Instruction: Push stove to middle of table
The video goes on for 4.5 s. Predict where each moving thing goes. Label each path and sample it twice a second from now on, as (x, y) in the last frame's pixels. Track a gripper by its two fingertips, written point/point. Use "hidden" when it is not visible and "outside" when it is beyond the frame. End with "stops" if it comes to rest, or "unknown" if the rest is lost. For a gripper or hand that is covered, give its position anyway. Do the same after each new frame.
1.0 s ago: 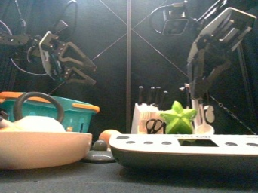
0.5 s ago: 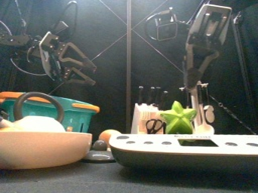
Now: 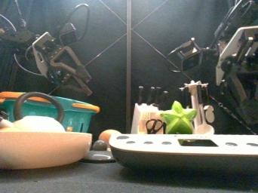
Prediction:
white and black electric stove: (190, 152) (190, 152) (190, 152) (191, 152) (193, 153) (196, 153) (197, 153) (193, 152) (186, 152) (180, 151)
green star fruit: (178, 120) (178, 120) (178, 120) (178, 120) (179, 120) (178, 120) (177, 120) (173, 120) (168, 121) (162, 121)
left gripper: (90, 81)/(91, 94) (100, 91)/(101, 108) (120, 110)/(116, 123) (121, 129)/(118, 132) (125, 138)/(122, 140) (123, 140)/(119, 142) (121, 139)/(117, 141) (120, 132)/(116, 135) (118, 122)/(115, 125) (117, 112)/(113, 116)
right gripper: (256, 133)/(255, 131) (251, 144)/(242, 143) (241, 144)/(234, 143) (238, 144)/(233, 143) (233, 145)/(228, 144) (222, 145)/(217, 144) (216, 145)/(211, 144) (217, 143)/(212, 142) (217, 140)/(213, 140) (218, 138)/(214, 137)

